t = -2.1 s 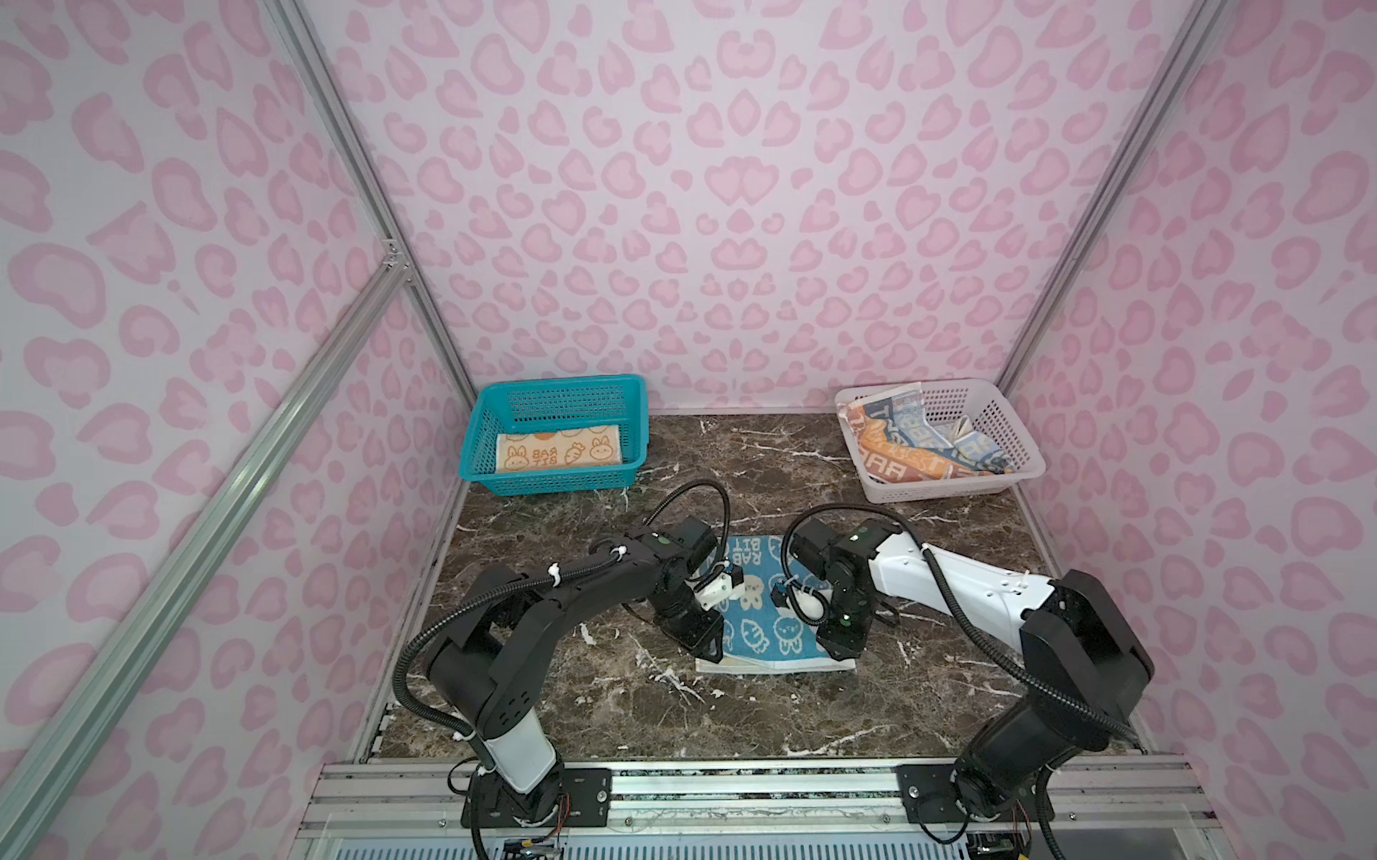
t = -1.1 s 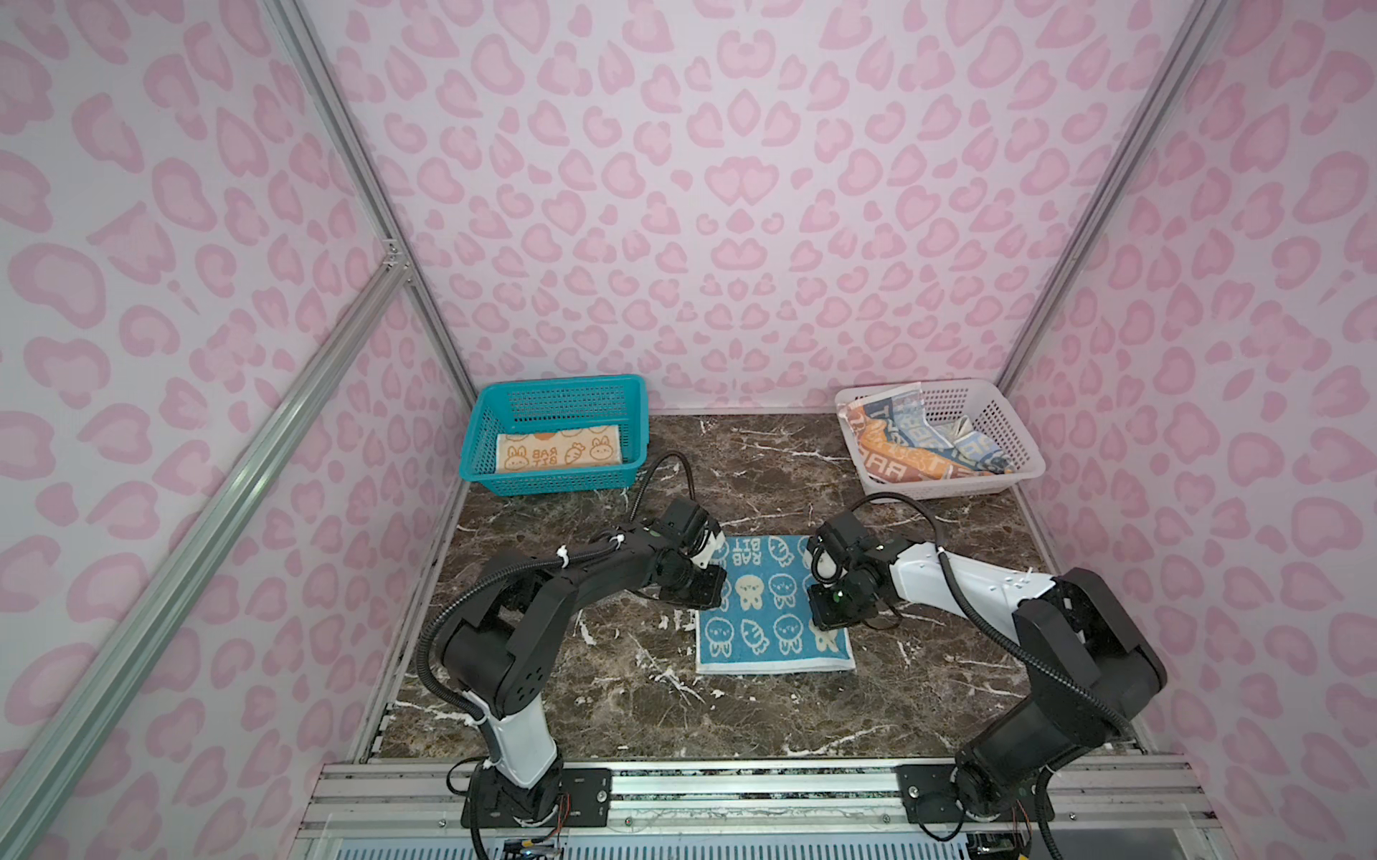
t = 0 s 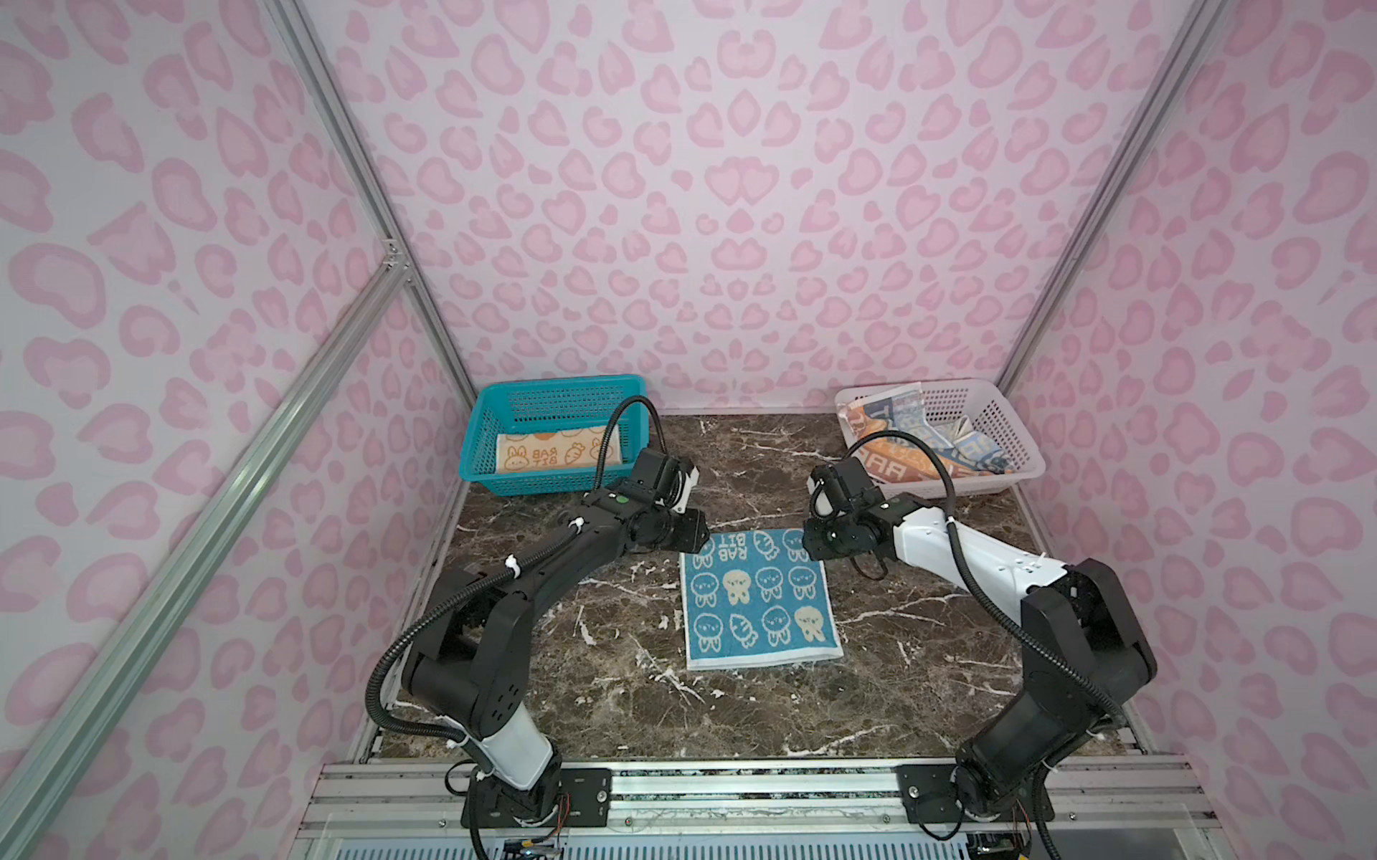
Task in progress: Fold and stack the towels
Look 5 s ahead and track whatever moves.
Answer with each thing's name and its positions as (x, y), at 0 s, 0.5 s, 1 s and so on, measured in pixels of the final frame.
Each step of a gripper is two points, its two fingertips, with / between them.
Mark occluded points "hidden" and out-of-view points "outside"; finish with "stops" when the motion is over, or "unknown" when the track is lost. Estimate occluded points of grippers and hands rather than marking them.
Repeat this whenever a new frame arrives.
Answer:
robot's left gripper: (687, 531)/(706, 533) (671, 514)/(694, 512) (675, 521)/(692, 520) (681, 531)/(691, 530) (688, 532)/(688, 532) (692, 519)/(692, 519) (678, 537)/(699, 534) (690, 535)/(690, 535) (696, 523)/(696, 523) (697, 559)/(697, 559) (697, 602)/(697, 602)
robot's right gripper: (802, 544)/(823, 541) (812, 523)/(834, 522) (809, 529)/(824, 529) (801, 523)/(812, 524) (805, 522)/(806, 522) (805, 515)/(806, 515) (803, 530)/(818, 530) (810, 531)/(813, 532) (814, 523)/(815, 523) (825, 559)/(826, 559) (840, 608)/(841, 608)

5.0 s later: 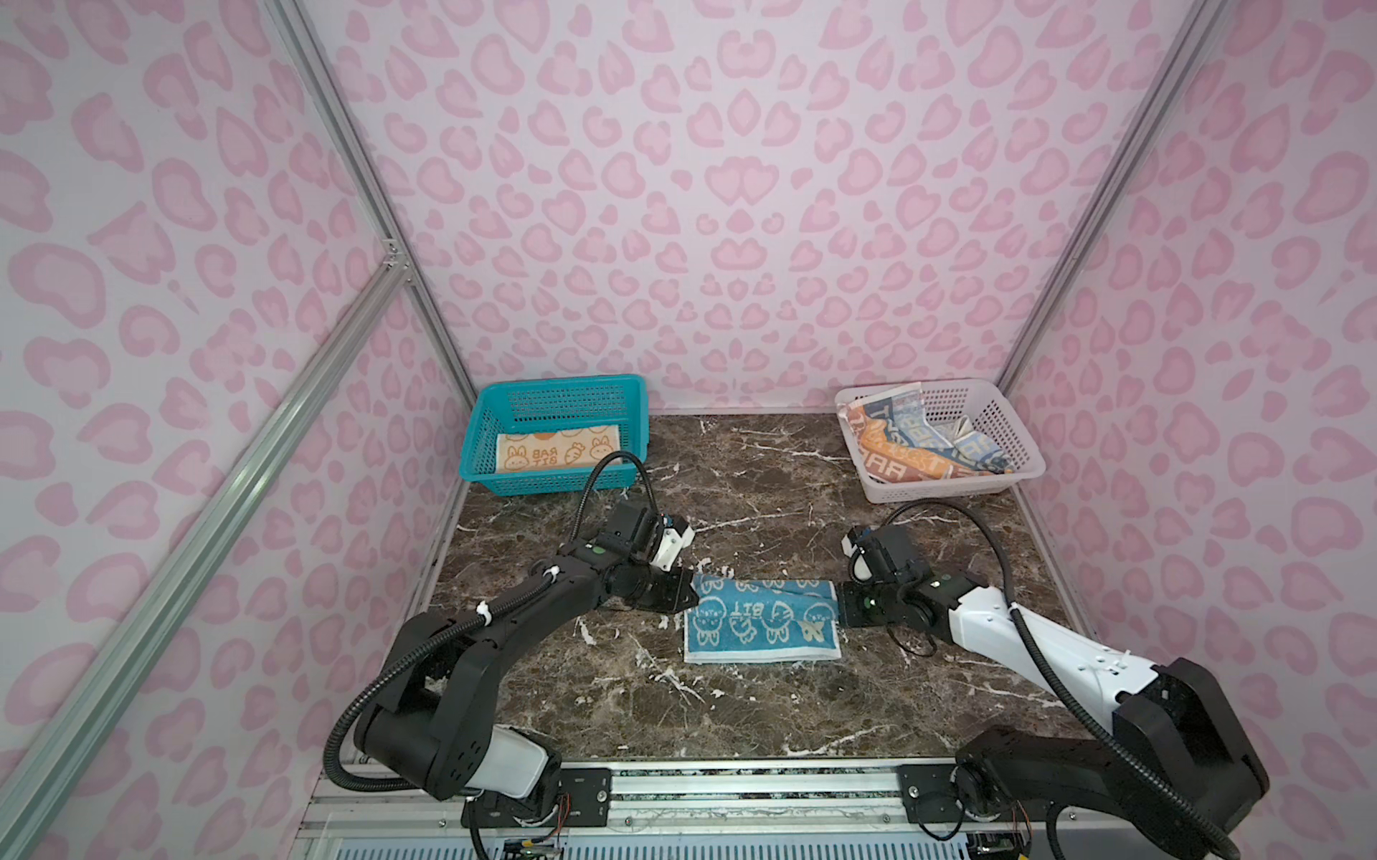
blue bunny-print towel: (762, 621) (762, 623) (760, 626) (760, 627) (760, 628) (760, 628) (759, 627) (756, 626) (758, 621) (759, 621) (737, 565)
robot's left gripper: (697, 599)/(697, 599) (694, 629)/(694, 629) (676, 634)/(694, 636) (710, 609)/(714, 609) (701, 637)/(701, 637) (678, 568)/(705, 567) (604, 571)/(638, 555) (646, 603)/(672, 587) (686, 617)/(711, 603) (705, 609)/(713, 605) (715, 543)/(716, 543)
robot's right gripper: (840, 605)/(841, 605) (841, 632)/(842, 632) (834, 634)/(851, 633) (798, 636)/(805, 635) (804, 649)/(815, 648) (755, 644)/(785, 609) (735, 668)/(753, 629) (736, 640)/(742, 631) (741, 634)/(745, 629) (736, 638)/(743, 630) (743, 623)/(778, 586)

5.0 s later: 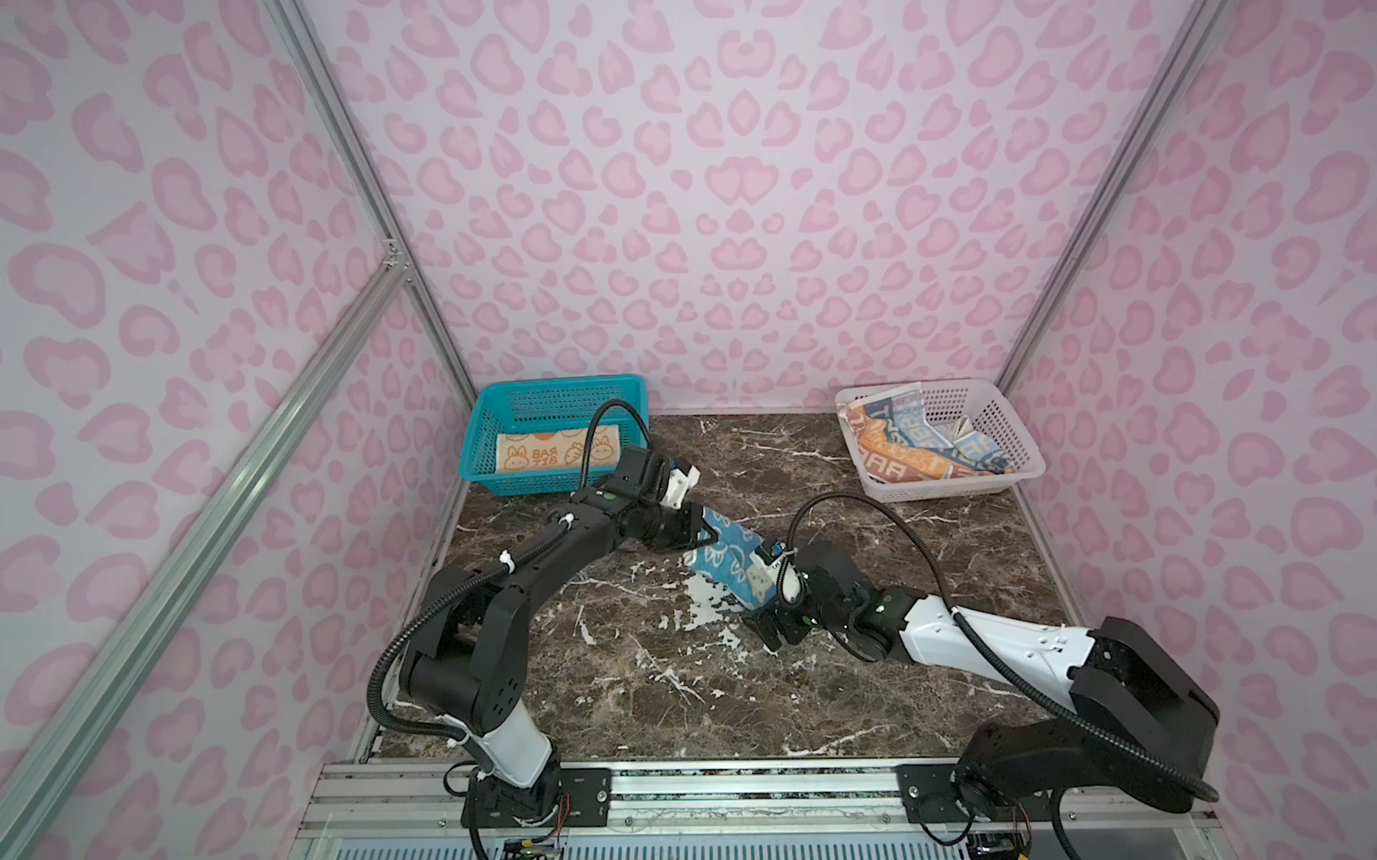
blue bunny-print towel: (736, 561) (684, 464) (633, 426) (581, 445) stops
white plastic basket: (938, 439) (938, 439) (938, 439) (938, 439) (938, 439) (938, 439) (938, 439) (939, 439) (942, 439) (960, 449) (964, 451)
robot's left gripper: (714, 536)/(715, 536) (658, 438)/(659, 438) (593, 404)/(594, 404) (542, 438)/(543, 438) (513, 445)/(534, 438) (520, 455)/(552, 444) (537, 413)/(575, 407) (602, 440)/(641, 451) (634, 514)/(671, 524) stops
robot's right gripper: (744, 620)/(780, 584) (742, 589)/(783, 558) (726, 566)/(769, 536) (723, 563)/(766, 533) (723, 561)/(765, 531) (770, 486)/(820, 470) (867, 435)/(917, 438) (878, 436)/(921, 443) (881, 458)/(913, 462) (907, 460)/(908, 460) (903, 429)/(904, 429)

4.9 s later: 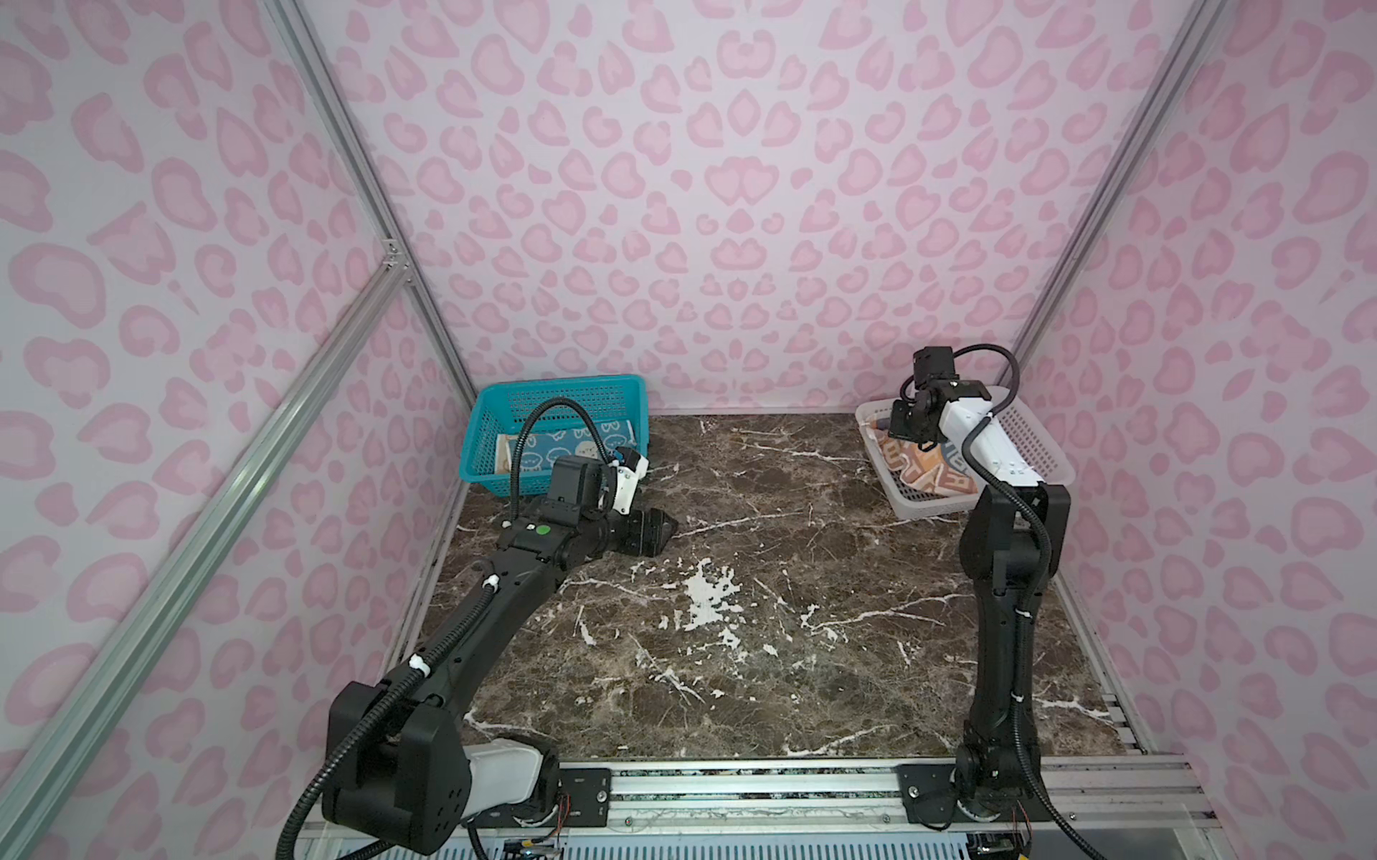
multicolored RABBIT-lettered towel: (932, 456) (932, 459) (916, 454) (903, 443) (871, 410) (797, 476) (753, 570) stops
robot's left gripper: (639, 518)/(674, 525) (639, 523)/(674, 529) (638, 531)/(673, 536) (639, 523)/(674, 529) (638, 495)/(675, 503) (620, 480)/(660, 489) (622, 501)/(661, 509) (628, 501)/(666, 508) (650, 520)/(680, 542) (680, 559)/(697, 593) (698, 575)/(707, 603)
robot's right gripper: (905, 431)/(906, 431) (896, 434)/(897, 435) (855, 435)/(856, 436) (869, 407)/(870, 407) (878, 365)/(879, 365) (806, 391)/(807, 391) (782, 543)/(798, 537) (814, 557)/(836, 530) (823, 636)/(829, 607) (817, 623)/(823, 600) (814, 616)/(819, 600)

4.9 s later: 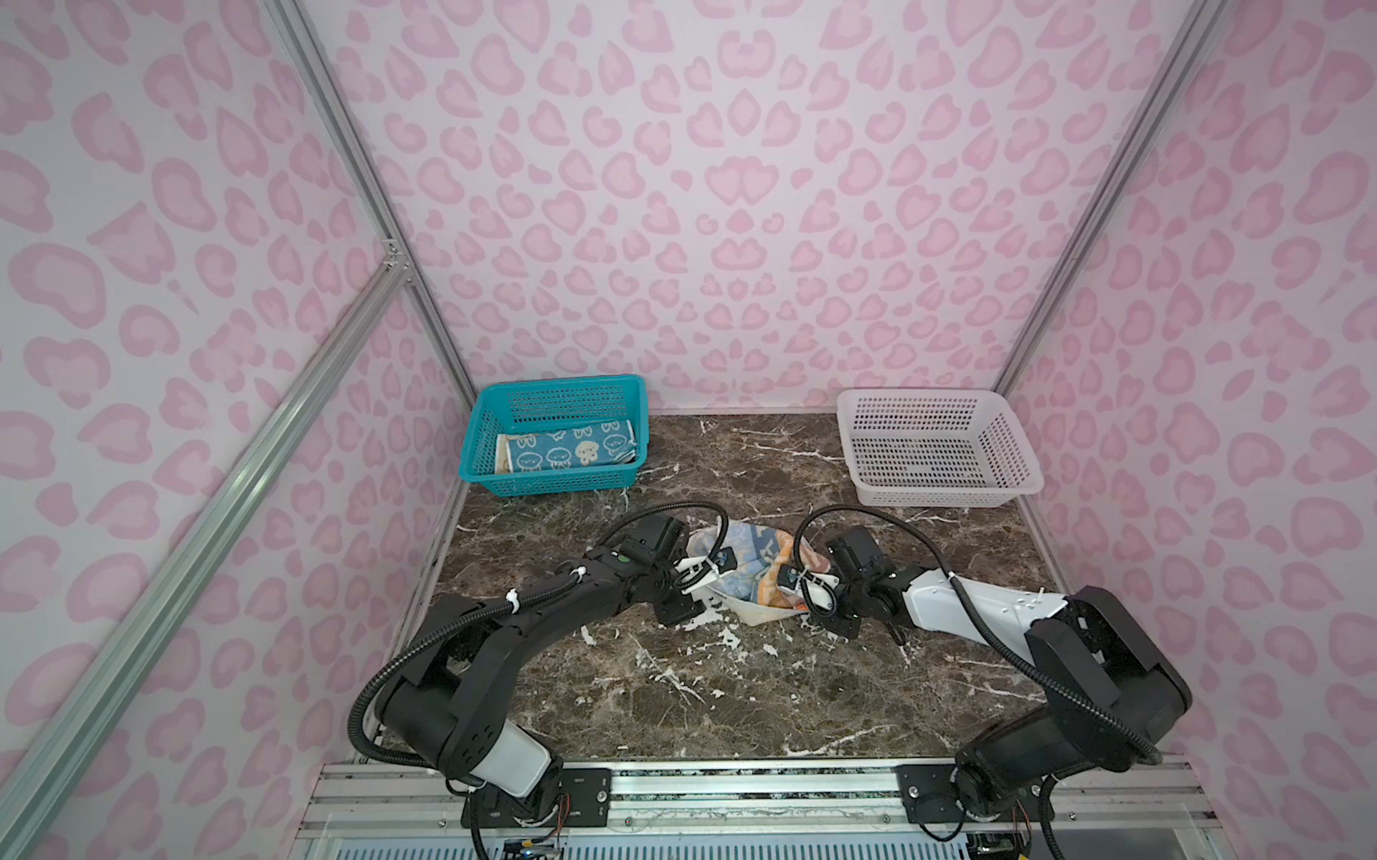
multicolored RABBIT-lettered towel: (755, 568) (758, 569) (761, 570) (764, 572) (765, 550) (765, 527) (766, 505) (767, 551) (765, 563) (764, 553) (764, 550)
robot's left gripper: (694, 573)/(704, 605) (705, 580)/(711, 602) (706, 570)/(713, 599) (718, 586)/(719, 592) (717, 572)/(717, 572) (708, 489)/(708, 489) (680, 439)/(680, 439) (676, 447)/(676, 447) (698, 425)/(698, 425) stops
robot's right gripper: (814, 616)/(818, 599) (814, 614)/(818, 601) (816, 613)/(819, 601) (817, 611)/(819, 604) (814, 590)/(815, 589) (821, 497)/(822, 496) (845, 450)/(846, 448) (856, 448)/(858, 446) (828, 443)/(829, 442) stops

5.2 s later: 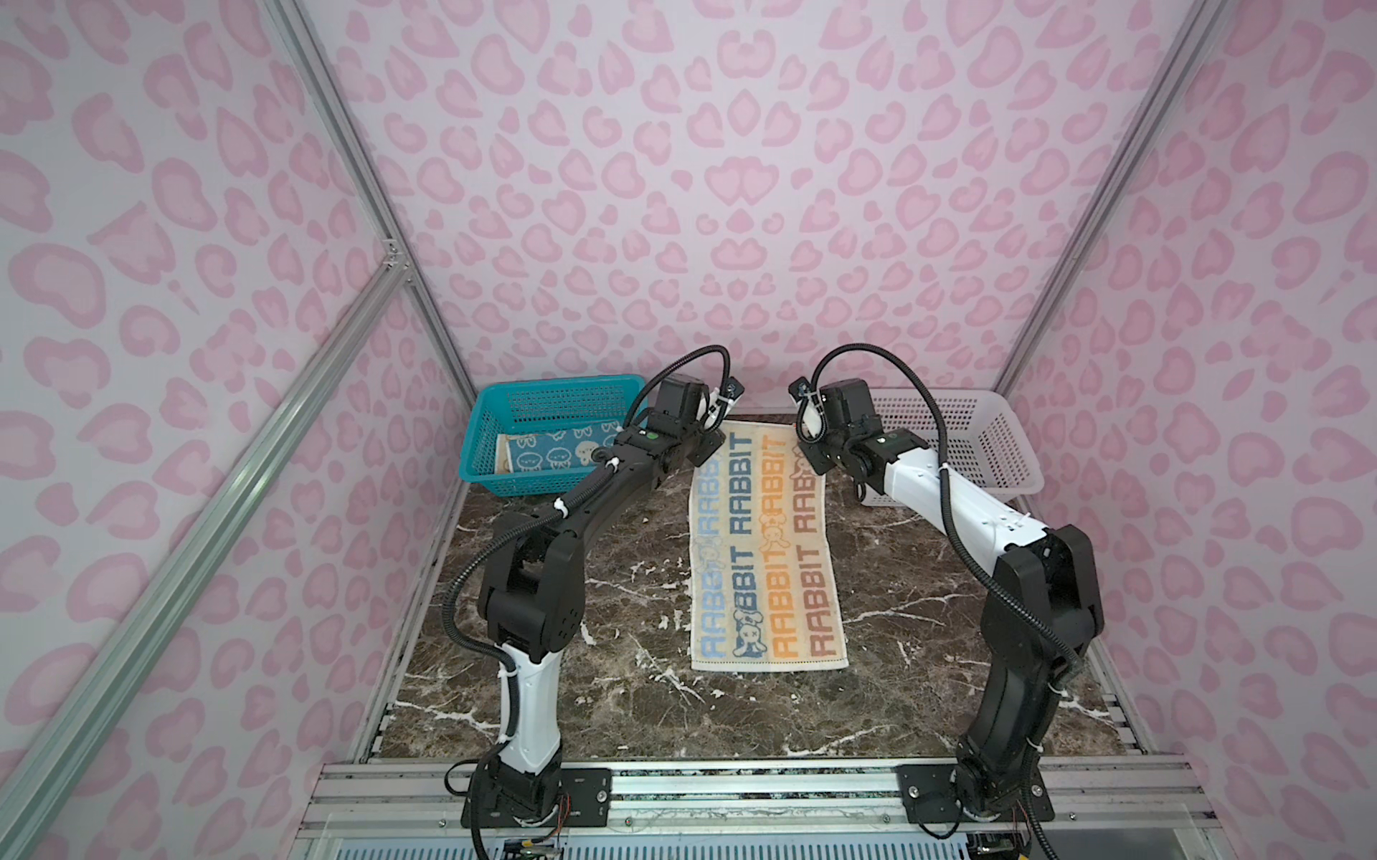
multicolored RABBIT-lettered towel: (764, 550) (764, 570) (765, 581) (766, 593) (766, 600) (766, 600) (767, 602) stops
robot's left gripper: (703, 420)/(704, 420) (705, 458)/(705, 458) (706, 509)/(706, 509) (711, 550)/(711, 551) (714, 571)/(714, 571) (713, 597)/(713, 597) (714, 630)/(714, 631) (716, 632)/(716, 632) (718, 645)/(718, 645) (711, 643)/(717, 660) (712, 618)/(717, 627)
robot's right gripper: (819, 435)/(820, 434) (821, 484)/(822, 483) (825, 526)/(826, 525) (832, 565)/(832, 564) (839, 576)/(839, 575) (838, 602)/(838, 600) (836, 633)/(836, 632) (830, 638)/(830, 637) (834, 659)/(834, 657) (834, 673)/(834, 659) (833, 645)/(837, 628)

